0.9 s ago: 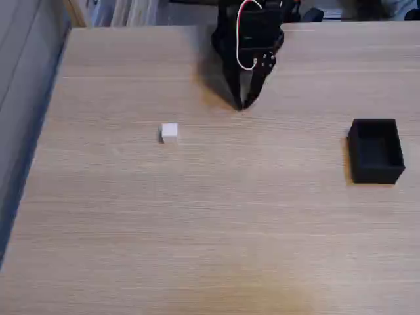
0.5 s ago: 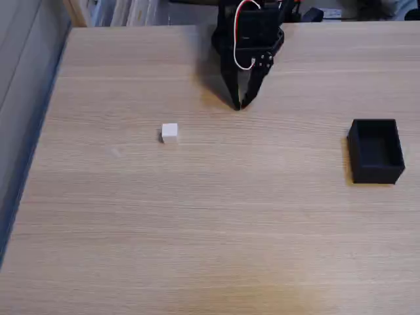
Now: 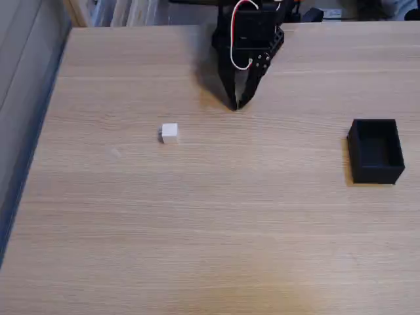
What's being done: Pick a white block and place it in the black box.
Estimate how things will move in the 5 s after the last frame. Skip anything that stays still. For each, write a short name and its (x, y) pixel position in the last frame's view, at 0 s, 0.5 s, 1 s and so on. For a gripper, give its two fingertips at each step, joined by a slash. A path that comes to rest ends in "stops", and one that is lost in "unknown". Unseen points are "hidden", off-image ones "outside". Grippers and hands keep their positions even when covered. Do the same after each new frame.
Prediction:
gripper: (239, 107)/(239, 107) (239, 107)/(239, 107) (239, 107)/(239, 107) (232, 94)/(243, 94) (204, 89)/(231, 92) (175, 105)/(204, 109) (157, 113)/(187, 116) (160, 123)/(190, 125) (157, 134)/(187, 136) (156, 138)/(184, 139) (161, 135)/(171, 135)

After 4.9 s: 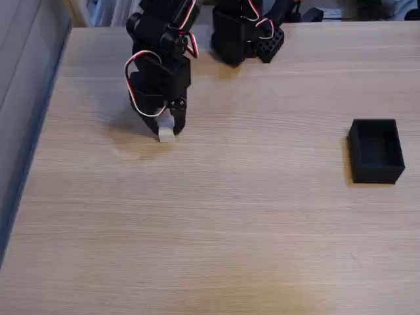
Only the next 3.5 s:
white block: (167, 132) (184, 114) (281, 96) (344, 95) (357, 118) (370, 141) stops
gripper: (160, 136)/(171, 136) (178, 116)/(190, 115) (276, 95)/(288, 91) (354, 101)/(365, 95) (380, 128)/(391, 123) (376, 120)/(379, 118) (294, 106)/(294, 106) (250, 107)/(250, 107)

